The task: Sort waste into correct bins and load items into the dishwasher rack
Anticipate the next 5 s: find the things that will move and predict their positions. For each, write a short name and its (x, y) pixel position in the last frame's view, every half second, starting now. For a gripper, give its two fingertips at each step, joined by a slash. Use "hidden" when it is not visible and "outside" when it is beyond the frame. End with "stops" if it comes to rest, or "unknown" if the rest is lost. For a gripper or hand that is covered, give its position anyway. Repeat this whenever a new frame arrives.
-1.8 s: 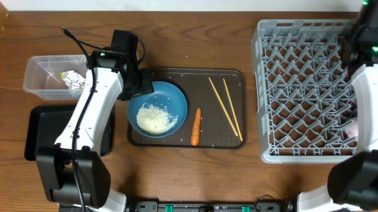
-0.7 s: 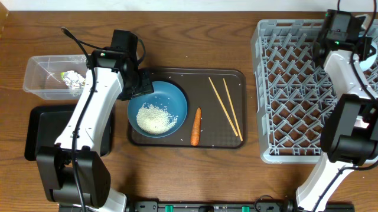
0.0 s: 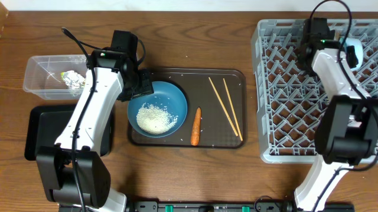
small light blue bowl: (352, 54) hidden hidden hidden (326, 55) hidden (333, 52) stops
robot's right gripper: (325, 68)/(356, 62) (311, 44)/(346, 43) (346, 58)/(352, 60) (352, 61)/(356, 62) (318, 66)/(327, 68) (327, 46)/(343, 49) (271, 62)/(288, 62) (217, 87)/(230, 80) (211, 105)/(222, 99) (216, 113)/(227, 108) (219, 112)/(219, 112)

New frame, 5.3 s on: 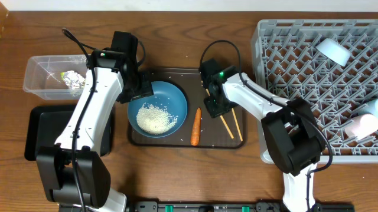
wooden chopstick: (219, 110) (233, 83) (275, 86) (270, 106) stops
wooden chopstick: (233, 110) (233, 110) (233, 110) (233, 110) (233, 110) (233, 110) (231, 110) (231, 101) (263, 75) (273, 104) (273, 107)
robot's right gripper: (219, 112)/(219, 112) (237, 85)/(237, 85) (278, 89)/(278, 89) (269, 96)/(277, 96) (235, 75)/(248, 73) (227, 104)/(238, 102) (229, 113)/(234, 112) (233, 113)/(233, 113) (265, 77)/(265, 77) (273, 100)/(273, 100) (270, 91)/(277, 91)

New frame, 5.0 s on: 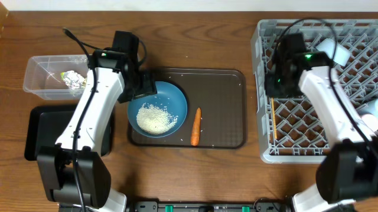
orange carrot: (196, 127) (196, 127) (196, 127) (196, 127) (196, 127) (198, 128) (198, 118) hidden (61, 101) (48, 126) (55, 132)
robot's left gripper: (134, 96)/(153, 91) (174, 100)/(194, 102) (192, 122)/(211, 128) (190, 128)/(208, 134) (190, 131)/(207, 137) (195, 134)/(201, 136) (192, 112)/(198, 113) (106, 77)/(113, 75) (63, 109)/(68, 104) (54, 133)/(57, 127) (57, 140)/(66, 126)
robot's right gripper: (270, 91)/(277, 91) (280, 73)/(294, 74) stops

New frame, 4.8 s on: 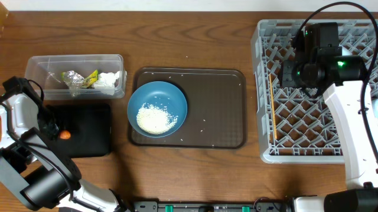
orange carrot: (51, 131) (59, 134) (64, 137) stops
blue plate: (157, 110) (157, 110) (157, 110) (157, 110) (156, 111) (152, 113) (148, 116) (142, 118) (119, 117) (97, 112) (89, 107)
white rice: (155, 120) (155, 120) (155, 120) (155, 120) (154, 121) (151, 124) (148, 127) (142, 130) (121, 129) (99, 123) (92, 120)
robot's left gripper: (58, 136)/(63, 129) (60, 129)/(70, 113) (138, 88)/(155, 83) (177, 102)/(194, 101) (182, 108)/(191, 109) (183, 108)/(184, 108) (179, 114)/(180, 114) (170, 121)/(171, 121) (149, 109)/(150, 109) (118, 97)/(119, 97) (102, 89)/(102, 89)

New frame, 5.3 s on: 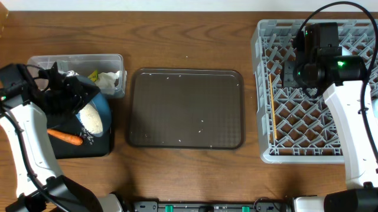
blue plate: (86, 106) (86, 107) (84, 108) (82, 108) (81, 108) (81, 108) (97, 102) (133, 95) (170, 96) (191, 98) (194, 100)
white rice: (90, 119) (90, 126) (90, 133) stops
robot's left gripper: (98, 89)/(98, 89) (90, 90)/(91, 90) (84, 94)/(84, 94) (80, 94)/(80, 94) (76, 93)/(76, 92) (77, 92)/(77, 92) (86, 93)/(86, 93) (160, 79)/(161, 79) (205, 95)/(205, 95) (202, 100)/(216, 103) (126, 100)/(142, 92)
robot's right gripper: (283, 75)/(297, 75) (284, 75)/(299, 76) (284, 75)/(300, 75) (285, 75)/(301, 76) (285, 75)/(301, 76) (285, 76)/(301, 76) (285, 77)/(301, 77) (285, 76)/(301, 76) (285, 79)/(301, 79) (279, 75)/(303, 77) (235, 63)/(254, 60)

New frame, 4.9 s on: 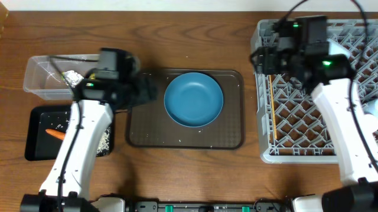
blue plate: (194, 100) (194, 100) (192, 101) (280, 40) hidden (324, 44) (322, 46) (308, 41) (297, 39) (303, 37) (303, 35)
robot's left gripper: (137, 96)/(153, 91) (118, 101)/(133, 93) (118, 102)/(133, 93) stops
robot's right gripper: (248, 58)/(268, 57) (212, 86)/(225, 84) (216, 96)/(216, 96) (316, 30)/(316, 30) (376, 38)/(376, 38) (353, 43)/(353, 43) (345, 45)/(345, 45) (334, 47)/(335, 47) (297, 62)/(314, 59) (286, 70)/(305, 68) (284, 65)/(307, 65)

